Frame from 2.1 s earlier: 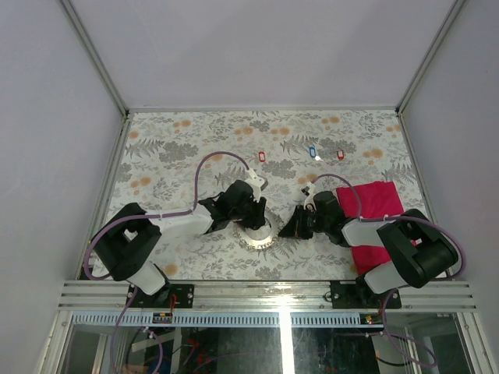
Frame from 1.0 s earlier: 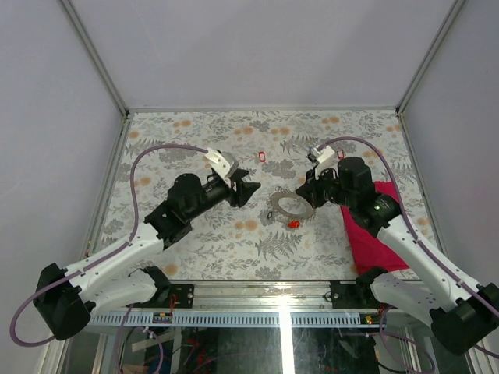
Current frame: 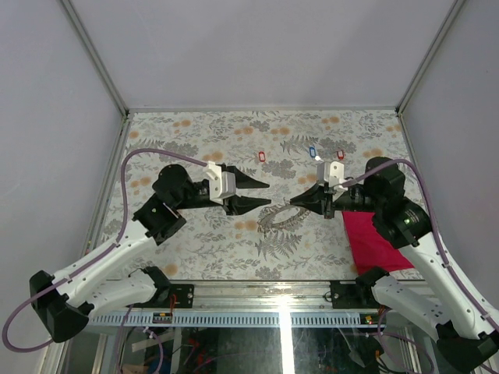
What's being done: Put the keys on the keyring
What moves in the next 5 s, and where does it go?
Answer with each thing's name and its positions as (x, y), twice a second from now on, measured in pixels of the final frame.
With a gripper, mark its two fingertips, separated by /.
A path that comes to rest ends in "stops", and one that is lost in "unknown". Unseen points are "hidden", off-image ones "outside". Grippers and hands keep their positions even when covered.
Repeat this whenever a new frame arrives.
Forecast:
large metal keyring disc: (285, 216) (279, 220) (278, 221) (277, 223) (278, 221) (280, 218) (280, 213) (278, 208) stops
robot's left gripper: (271, 187)/(272, 199) (278, 190)/(277, 202) (282, 201)/(279, 212) (284, 204)/(281, 212) (283, 210)/(283, 210) (282, 204)/(282, 204) (280, 197)/(280, 198) stops
robot's right gripper: (290, 201)/(290, 201) (289, 204)/(289, 204) (289, 208)/(289, 208) (288, 208)/(288, 208) (288, 207)/(288, 207) (293, 202)/(294, 196) (294, 201)/(296, 194) (287, 208)/(289, 195) stops

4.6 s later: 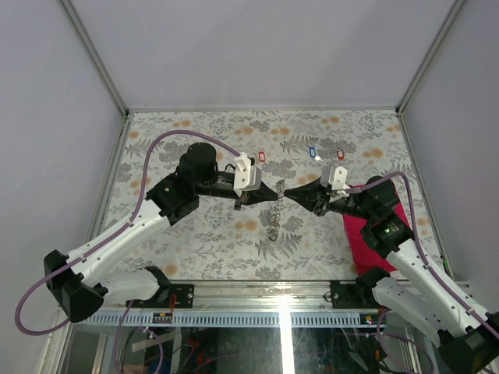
robot's left gripper: (279, 198)/(279, 198) (279, 196)/(279, 196) (279, 193)/(279, 193) (279, 190)/(279, 190) (277, 185)/(277, 186) (277, 187)/(277, 187) (277, 190)/(277, 190) (277, 191)/(277, 191) (277, 191)/(277, 191) (277, 191)/(277, 191) (275, 187)/(275, 193)
robot's right gripper: (285, 193)/(285, 191) (287, 193)/(287, 193) (294, 195)/(294, 195) (299, 195)/(299, 195) (297, 193)/(300, 189) (288, 192)/(289, 185) (283, 200)/(284, 194) (281, 199)/(282, 191) (279, 198)/(280, 189) (277, 195)/(277, 191) (277, 194)/(277, 194)

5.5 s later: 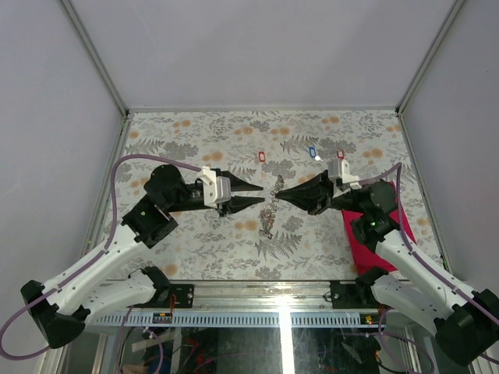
large metal keyring disc: (272, 205) (275, 212) (277, 217) (278, 211) (288, 213) (299, 215) (307, 209) (315, 201) (328, 195) (351, 194) (361, 191)
robot's left gripper: (265, 190)/(266, 198) (269, 196)/(269, 203) (267, 195)/(268, 201) (266, 193)/(266, 199) (267, 183)/(269, 194) (270, 160)/(281, 167) (248, 161)/(260, 162) (242, 156)/(255, 154) (250, 154)/(264, 153) (292, 144)/(304, 149) (308, 142)/(321, 151)
robot's right gripper: (277, 193)/(277, 193) (280, 201)/(280, 201) (281, 206)/(281, 206) (282, 204)/(282, 204) (286, 200)/(286, 200) (300, 202)/(300, 202) (306, 190)/(306, 190) (318, 187)/(318, 187) (332, 181)/(332, 181) (357, 176)/(357, 176) (372, 170)/(372, 170)

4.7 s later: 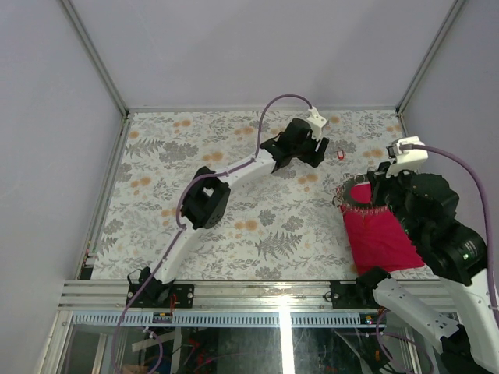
large metal keyring disc: (361, 193) (361, 192) (354, 190) (350, 190) (351, 193) stops
robot's left gripper: (303, 145)/(316, 153) (308, 143)/(320, 151) (306, 146)/(318, 153) (305, 149)/(314, 154) (313, 151)/(319, 155) (306, 150)/(315, 153) (307, 153)/(316, 155) (308, 152)/(315, 154) (319, 140)/(325, 140) (318, 148)/(323, 147) (315, 152)/(319, 150)
robot's right gripper: (369, 172)/(369, 172) (371, 171)/(371, 171) (365, 172)/(365, 172) (362, 173)/(362, 173) (362, 174)/(362, 174) (363, 174)/(363, 174) (362, 174)/(362, 174) (361, 175)/(361, 175) stops

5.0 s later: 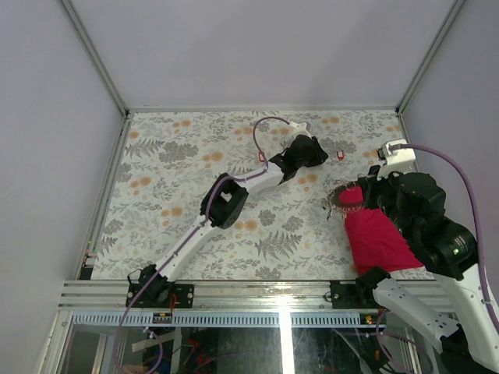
key with blue tag: hidden (316, 158) (315, 159) (315, 159) (315, 159) (315, 159) hidden hidden (285, 166) stops
robot's left gripper: (314, 151)/(319, 150) (303, 155)/(306, 155) (290, 166)/(294, 165) (313, 140)/(318, 139) (312, 150)/(318, 147) (311, 148)/(316, 145) (302, 155)/(303, 154) (279, 173)/(281, 172) (283, 150)/(292, 151) (285, 154)/(295, 161) (285, 158)/(294, 165)

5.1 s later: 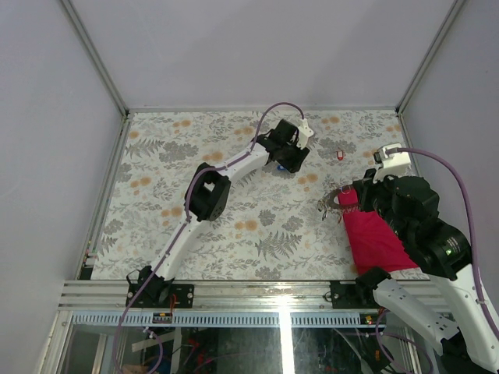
large metal keyring disc: (346, 198) (346, 198) (345, 198) (342, 199) (342, 199) (341, 199) (340, 199) (340, 199) (339, 199) (339, 199) (334, 199)
robot's left gripper: (285, 159)/(293, 165) (286, 163)/(288, 164) (278, 174)/(278, 174) (274, 162)/(279, 166) (273, 159)/(281, 163) (280, 160)/(286, 165) (277, 161)/(283, 167) (277, 161)/(283, 167) (277, 163)/(280, 166) (275, 166)/(275, 166) (278, 158)/(278, 158)
robot's right gripper: (355, 182)/(355, 182) (355, 182)/(355, 182) (353, 182)/(353, 182) (350, 182)/(350, 182) (350, 182)/(350, 182) (348, 182)/(348, 182) (348, 183)/(348, 183) (348, 183)/(348, 183) (348, 183)/(348, 183) (348, 183)/(348, 183) (342, 184)/(342, 184)

